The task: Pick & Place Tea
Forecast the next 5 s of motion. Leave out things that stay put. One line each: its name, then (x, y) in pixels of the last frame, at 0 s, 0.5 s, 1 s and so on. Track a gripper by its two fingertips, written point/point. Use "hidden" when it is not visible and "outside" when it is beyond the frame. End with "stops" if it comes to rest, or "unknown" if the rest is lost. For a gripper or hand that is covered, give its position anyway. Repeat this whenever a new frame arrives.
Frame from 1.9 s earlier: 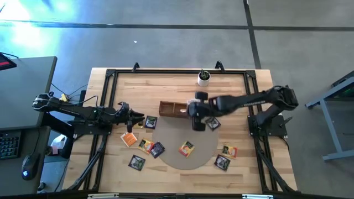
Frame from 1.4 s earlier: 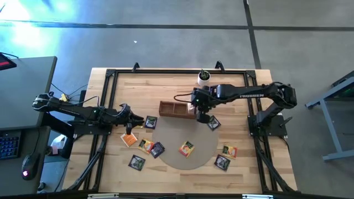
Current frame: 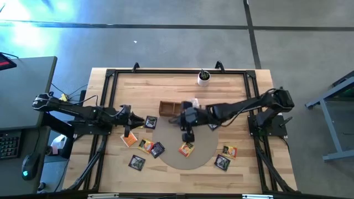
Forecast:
orange and white tea packet: (129, 139) (129, 139) (129, 139) (129, 139) (129, 139) (129, 138) (136, 139) (147, 134) (159, 128) (162, 133) (160, 146)
yellow and red tea packet: (146, 146) (146, 146) (146, 146) (146, 146) (146, 146) (146, 146) (147, 145) (153, 143) (159, 139) stops
robot's left gripper: (144, 120)/(144, 124) (130, 123)/(131, 125) (126, 128)/(128, 131) (129, 128)/(130, 131) (128, 128)/(130, 131) (127, 129)/(129, 132) (134, 131)/(134, 131) (156, 123)/(156, 123) (161, 121)/(161, 121) (162, 133)/(162, 133) (159, 146)/(159, 146)
robot's right gripper: (174, 126)/(174, 123) (175, 133)/(175, 130) (176, 132)/(176, 129) (177, 132)/(176, 129) (177, 132)/(176, 129) (177, 132)/(176, 129) (176, 132)/(176, 129) (172, 127)/(172, 124) (174, 125)/(174, 122) (172, 124)/(172, 121) (162, 142)/(161, 140)

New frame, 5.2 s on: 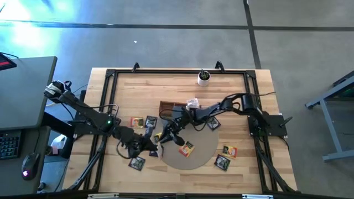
orange and white tea packet: (159, 151) (157, 156) (158, 157) (159, 156) (161, 149) (162, 148) (162, 147) (165, 140) (171, 124) (177, 108) (177, 103)
robot's left gripper: (157, 151)/(157, 151) (155, 155)/(155, 155) (154, 157)/(154, 157) (155, 156)/(155, 156) (157, 150)/(157, 150) (156, 149)/(156, 149) (159, 148)/(159, 148) (161, 139)/(160, 142) stops
robot's right gripper: (161, 144)/(160, 142) (167, 150)/(164, 148) (164, 149)/(161, 145) (165, 154)/(160, 150) (166, 154)/(161, 151) (166, 154)/(164, 153) (164, 151)/(164, 151) (163, 144)/(163, 144) (162, 122)/(162, 122) (177, 108)/(177, 108) (186, 109)/(186, 109)

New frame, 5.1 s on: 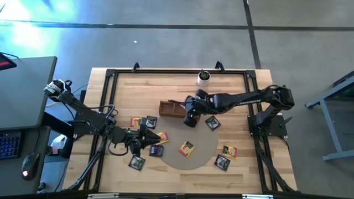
orange and white tea packet: (176, 103) (185, 110) (189, 107) (191, 108) stops
yellow and red tea packet: (230, 151) (230, 151) (230, 151) (230, 151) (230, 151) (230, 151) (230, 151) (230, 151) (230, 151) (230, 151) (210, 148)
robot's left gripper: (161, 138)/(160, 141) (161, 138)/(160, 141) (161, 138)/(160, 141) (161, 138)/(160, 141) (161, 138)/(160, 141) (159, 123)/(160, 126) (161, 118)/(162, 121) stops
robot's right gripper: (188, 108)/(188, 108) (186, 112)/(187, 112) (188, 110)/(189, 109) (189, 105)/(191, 100) (189, 122)/(189, 118) (190, 132)/(190, 127) (199, 141)/(198, 138) (222, 148)/(221, 144) (228, 147)/(225, 140) (228, 148)/(226, 144) (226, 145)/(226, 145)

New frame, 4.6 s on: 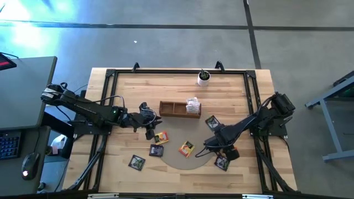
yellow and red tea packet: (230, 151) (205, 147) (184, 136) (179, 107) (180, 102) stops
robot's left gripper: (161, 118)/(162, 121) (161, 118)/(162, 121) (161, 117)/(162, 120) (160, 116)/(161, 119) (160, 116)/(161, 119) (160, 116)/(161, 119) (160, 116)/(161, 119) (160, 117)/(161, 120) (166, 140)/(166, 143) (175, 151)/(174, 154) (178, 149)/(178, 152)
robot's right gripper: (228, 147)/(226, 144) (224, 142)/(224, 142) (189, 124)/(189, 124) (186, 104)/(186, 104) (187, 102)/(187, 102) (186, 104)/(186, 101) (184, 138)/(184, 135) (193, 143)/(195, 139) (193, 147)/(196, 144) (194, 148)/(196, 145) (191, 150)/(194, 147)

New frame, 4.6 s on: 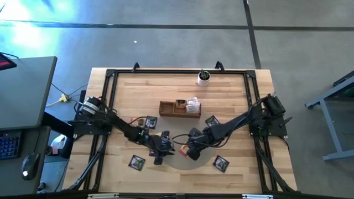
yellow and red tea packet: (186, 149) (186, 149) (186, 149) (184, 148) (180, 138) (177, 115) (179, 103) (182, 104) stops
robot's left gripper: (175, 152)/(175, 155) (178, 146)/(177, 149) (179, 146)/(179, 149) (179, 145)/(179, 148) (176, 140)/(176, 140) (173, 134)/(173, 134) (172, 134)/(172, 134) (171, 134)/(171, 134) (158, 125)/(158, 126) (138, 120)/(138, 120) (143, 126)/(144, 128)
robot's right gripper: (194, 148)/(196, 145) (190, 150)/(193, 147) (189, 147)/(191, 145) (189, 146)/(189, 146) (187, 132)/(187, 132) (186, 104)/(186, 104) (189, 102)/(189, 102) (187, 102)/(187, 99) (180, 115)/(180, 111) (173, 137)/(173, 133) (171, 131)/(171, 127)

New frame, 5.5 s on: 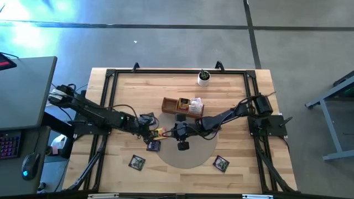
yellow and red tea packet: (159, 134) (161, 134) (161, 134) (161, 134) (163, 134) (167, 134) (167, 134) (167, 134) (172, 127) (180, 115) (189, 103)
robot's left gripper: (150, 131)/(153, 134) (152, 130)/(155, 134) (155, 130)/(158, 134) (155, 130)/(158, 133) (155, 130)/(158, 133) (160, 131)/(162, 135) (160, 131)/(163, 134) (160, 131)/(163, 134) (162, 132)/(162, 132) (170, 117)/(170, 117) (184, 104)/(184, 104)
robot's right gripper: (171, 135)/(171, 131) (171, 135)/(171, 135) (170, 136)/(170, 136) (170, 136)/(170, 136) (169, 136)/(169, 136) (171, 133)/(171, 133) (172, 133)/(172, 133) (172, 134)/(172, 134) (172, 134)/(172, 134) (200, 129)/(200, 129) (219, 124)/(219, 124)

